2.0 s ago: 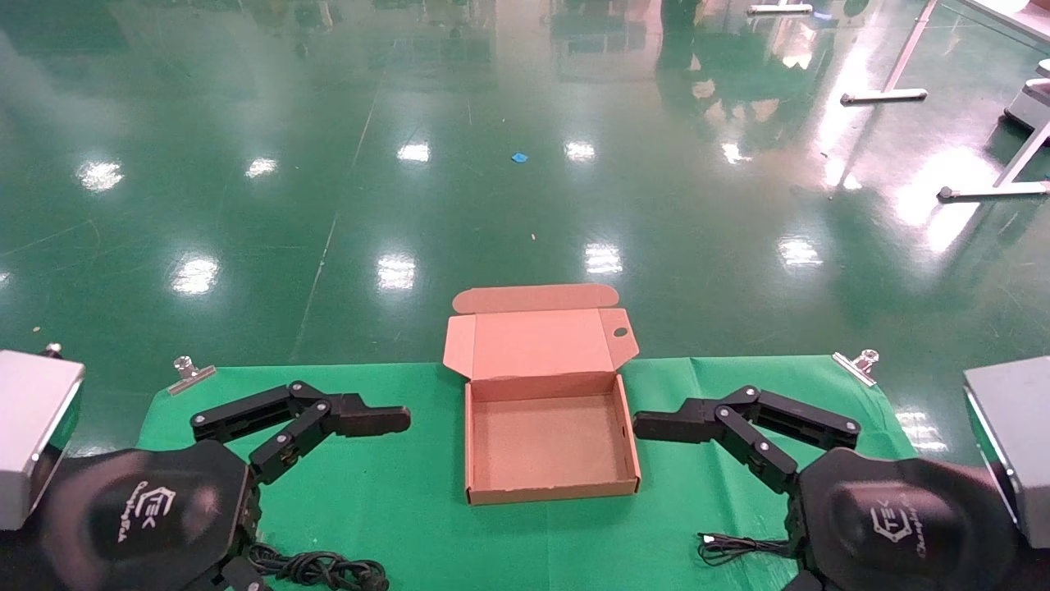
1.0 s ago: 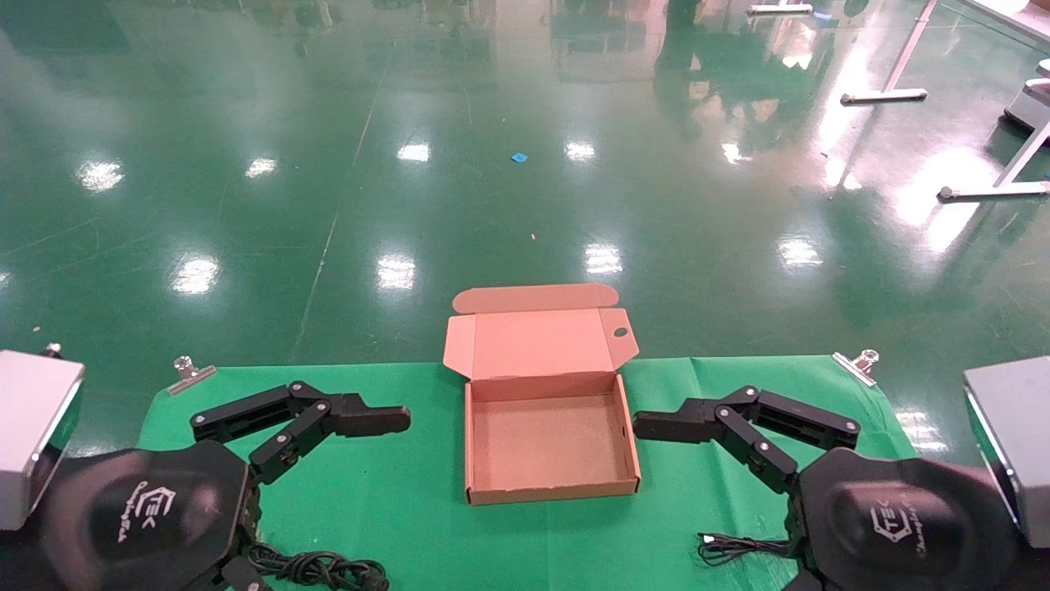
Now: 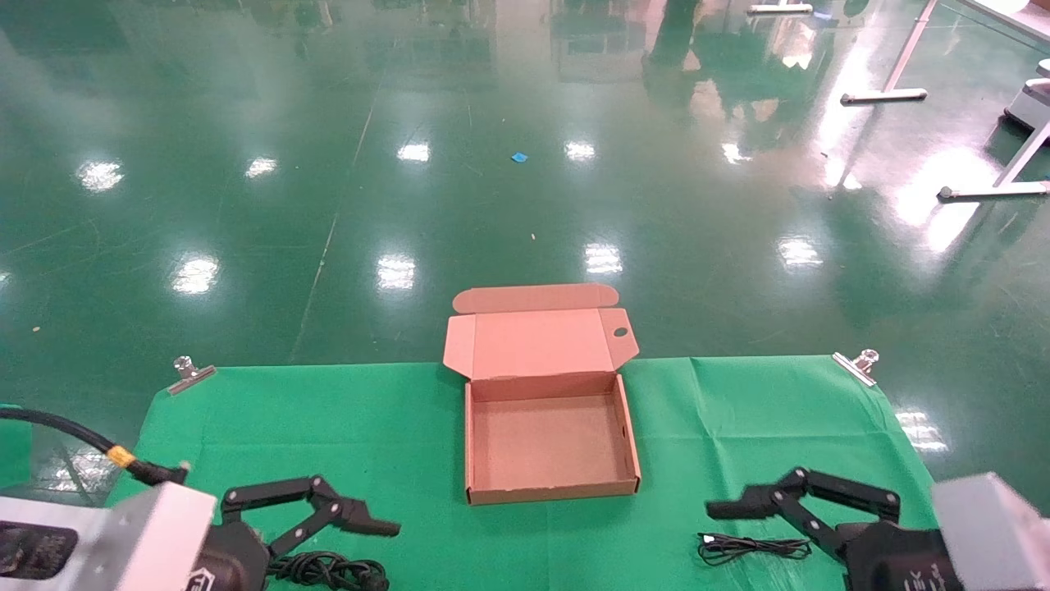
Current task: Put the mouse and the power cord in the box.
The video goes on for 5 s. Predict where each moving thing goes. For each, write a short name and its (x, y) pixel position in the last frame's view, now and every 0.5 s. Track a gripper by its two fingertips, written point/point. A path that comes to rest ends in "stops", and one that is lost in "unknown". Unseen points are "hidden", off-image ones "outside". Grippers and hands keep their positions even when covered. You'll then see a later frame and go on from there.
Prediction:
black wired mouse: (758, 563) (758, 563) (758, 563) (758, 563) (758, 563) (758, 563) (758, 563) (758, 563) (758, 566) (762, 570) (822, 519)
bundled black power cord: (312, 571) (312, 571) (312, 571) (312, 571) (312, 571) (312, 571) (312, 571) (312, 571) (314, 575) (320, 579) (399, 527)
robot's left gripper: outside/(388, 543) outside/(372, 551) outside/(353, 550) outside/(319, 521) outside/(318, 535) outside/(317, 540) outside/(313, 541) outside/(314, 547) (304, 589)/(313, 561) (312, 589)/(317, 571) (396, 560)/(395, 543)
robot's right gripper: outside/(715, 548) outside/(763, 579) outside/(813, 585) outside/(806, 534) outside/(788, 533) outside/(780, 530) outside/(781, 531) outside/(781, 540) (791, 577)/(783, 555) (790, 571)/(788, 565) (832, 517)/(832, 513)

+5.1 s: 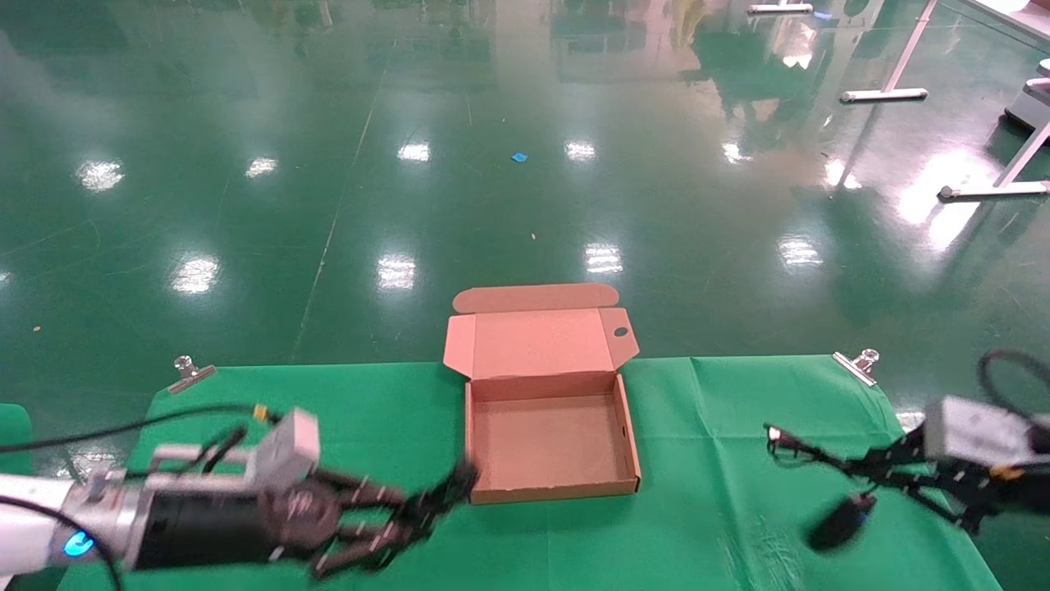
black wired mouse: (837, 506) (701, 392) (543, 442) (552, 446) (561, 451) stops
bundled black power cord: (418, 514) (497, 295) (441, 222) (476, 259) (511, 297) (540, 357) (559, 418) stops
robot's left gripper: (419, 529)/(417, 512) (490, 338)/(483, 324) (451, 263)/(444, 248) (446, 285)/(440, 269) (496, 314)/(490, 298) (543, 386)/(541, 370) (557, 423)/(554, 409) (560, 430)/(555, 413) (567, 449)/(554, 415) (553, 458)/(529, 399) (504, 469)/(481, 388)
robot's right gripper: (833, 492)/(832, 488) (695, 391)/(695, 388) (556, 427)/(556, 424) (573, 436)/(573, 433) (581, 424)/(581, 417) (698, 407)/(693, 378) (820, 415)/(812, 356) (824, 426)/(815, 353) (753, 445)/(752, 369) (686, 471)/(692, 387) (648, 509)/(657, 409)

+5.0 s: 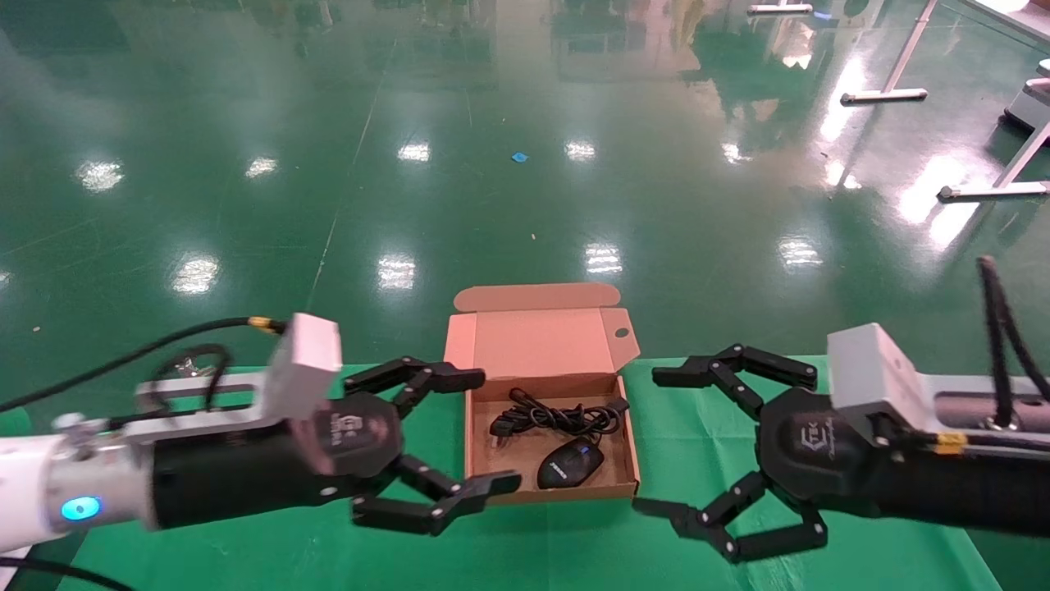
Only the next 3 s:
robot's left gripper: (504, 469)/(481, 388) (421, 544)/(415, 416) outside/(384, 449) outside/(391, 440) stops
robot's right gripper: (648, 509)/(657, 409) (641, 589)/(644, 450) outside/(645, 477) outside/(645, 471) stops

